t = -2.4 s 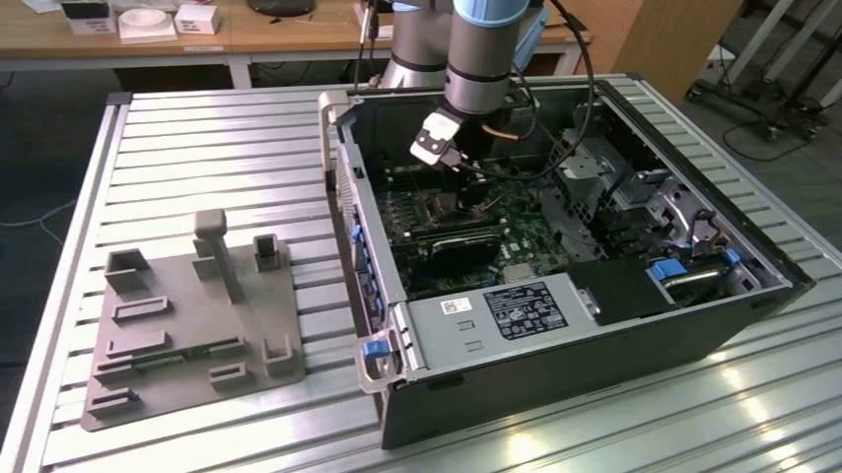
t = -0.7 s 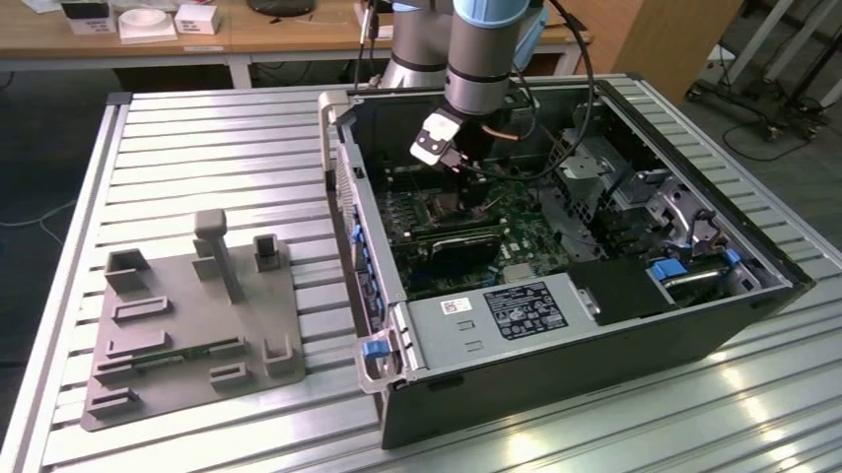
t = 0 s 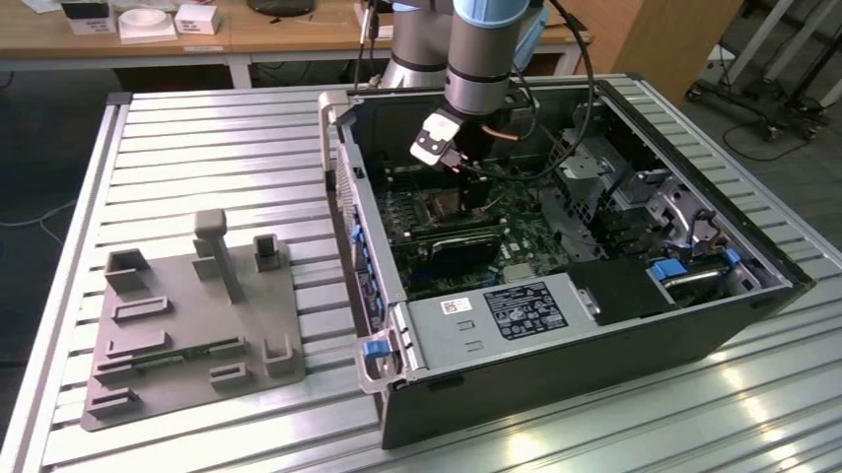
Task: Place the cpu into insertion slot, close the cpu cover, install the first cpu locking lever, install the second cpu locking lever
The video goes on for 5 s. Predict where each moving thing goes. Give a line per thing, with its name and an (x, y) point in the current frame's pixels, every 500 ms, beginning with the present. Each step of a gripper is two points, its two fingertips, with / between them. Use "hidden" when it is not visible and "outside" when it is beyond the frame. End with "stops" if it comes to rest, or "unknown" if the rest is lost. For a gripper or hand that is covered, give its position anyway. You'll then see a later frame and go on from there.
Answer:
gripper: (463, 219)/(449, 192) (464, 218)/(450, 191) (464, 217)/(450, 189) (464, 213)/(451, 187) (462, 209)/(453, 191) (461, 202)/(456, 193) (459, 194)/(459, 194) stops

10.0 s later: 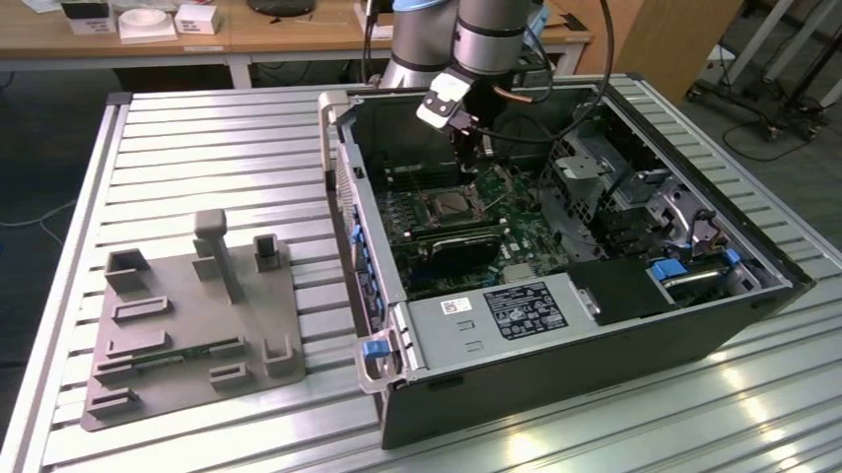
gripper: (464, 183)/(464, 183) (468, 184)/(468, 184) (475, 183)/(475, 183) (480, 182)/(480, 182) (481, 179)/(481, 179) (483, 175)/(483, 175) stops

